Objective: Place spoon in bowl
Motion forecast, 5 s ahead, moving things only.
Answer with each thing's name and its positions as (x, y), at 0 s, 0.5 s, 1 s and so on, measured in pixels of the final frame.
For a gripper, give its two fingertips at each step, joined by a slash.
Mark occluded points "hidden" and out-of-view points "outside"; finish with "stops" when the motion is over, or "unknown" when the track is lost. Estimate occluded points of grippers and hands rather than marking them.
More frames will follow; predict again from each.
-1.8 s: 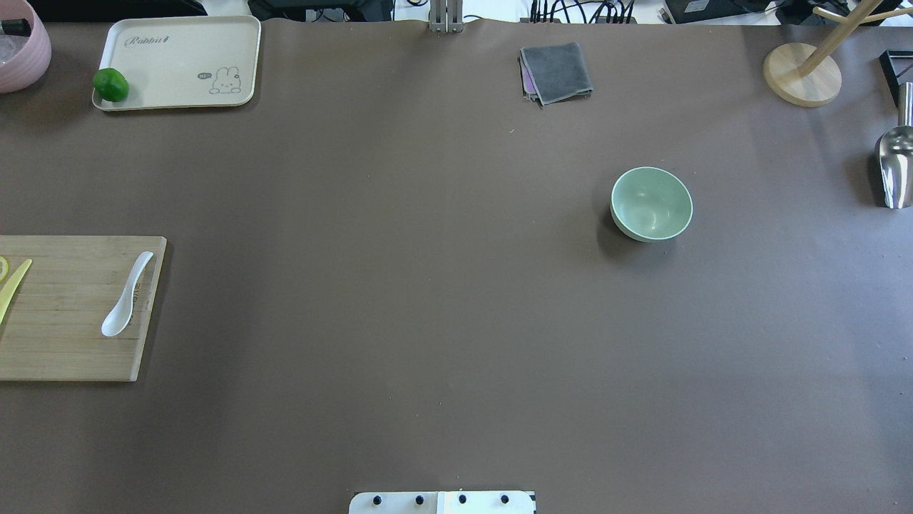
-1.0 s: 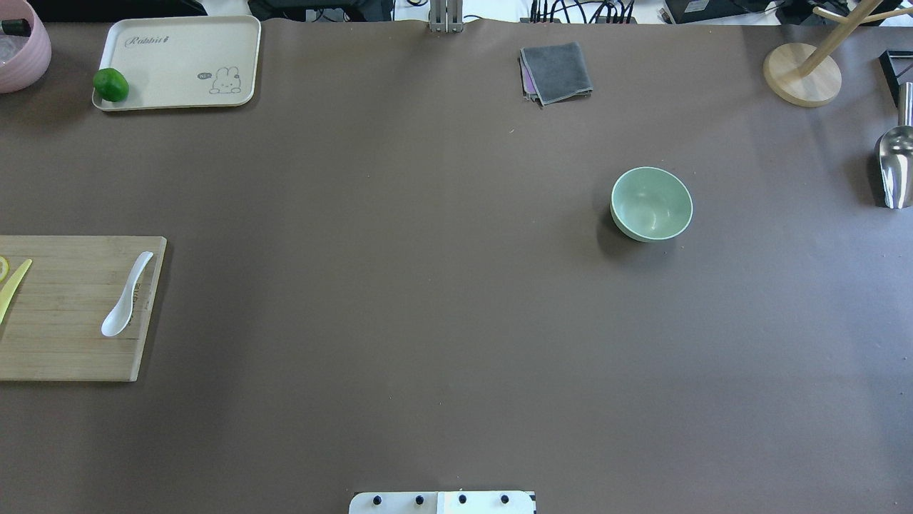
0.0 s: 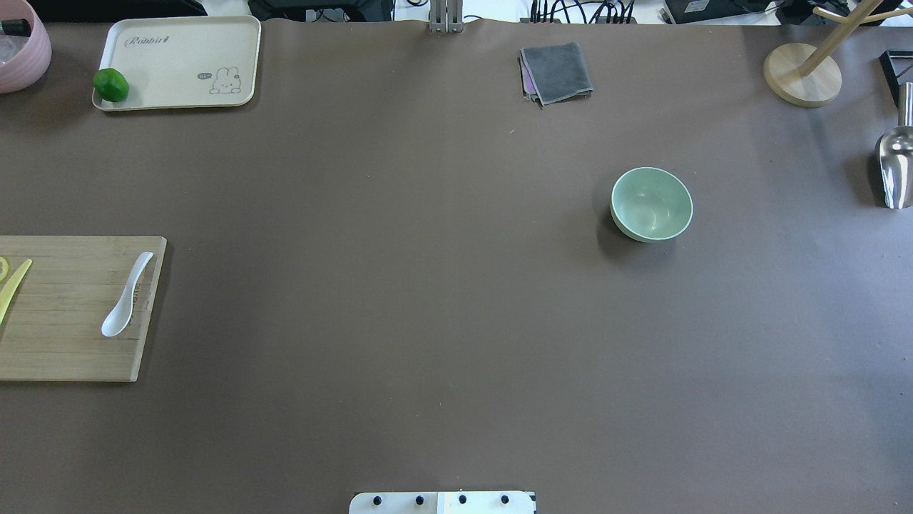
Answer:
green bowl: (652, 204) (652, 204) (652, 204) (652, 204) (632, 200) (579, 202) (508, 229) (450, 251) stops
robot's left gripper: outside outside outside outside outside outside outside outside outside outside (18, 254)/(70, 254)
robot's right gripper: outside (817, 177)/(870, 187) (697, 205)/(729, 214) (670, 215)/(697, 223) (666, 221)/(679, 226) (610, 212)/(612, 213) (513, 254)/(515, 255) (477, 261)/(485, 267) (534, 187)/(580, 206) (763, 127)/(832, 130) outside

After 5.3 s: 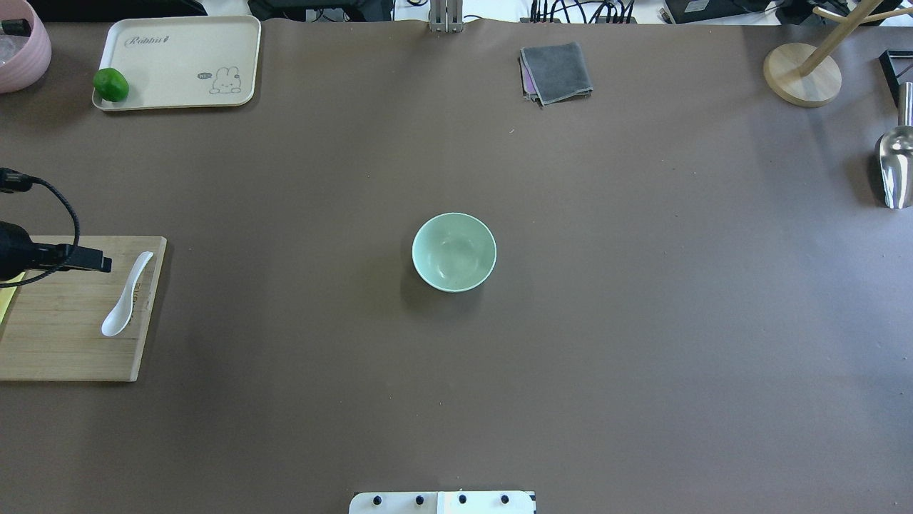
white spoon: (126, 297) (126, 297) (126, 297) (135, 294) (231, 271) (381, 250) (433, 250) (441, 250) stops
robot's left gripper: (73, 268)/(124, 269) (110, 270)/(154, 272) (127, 273)/(146, 274) (144, 268)/(153, 268) (248, 234)/(257, 231) (381, 226)/(389, 222) (410, 233)/(425, 224) (309, 237)/(365, 224) (60, 193)/(123, 204) outside outside

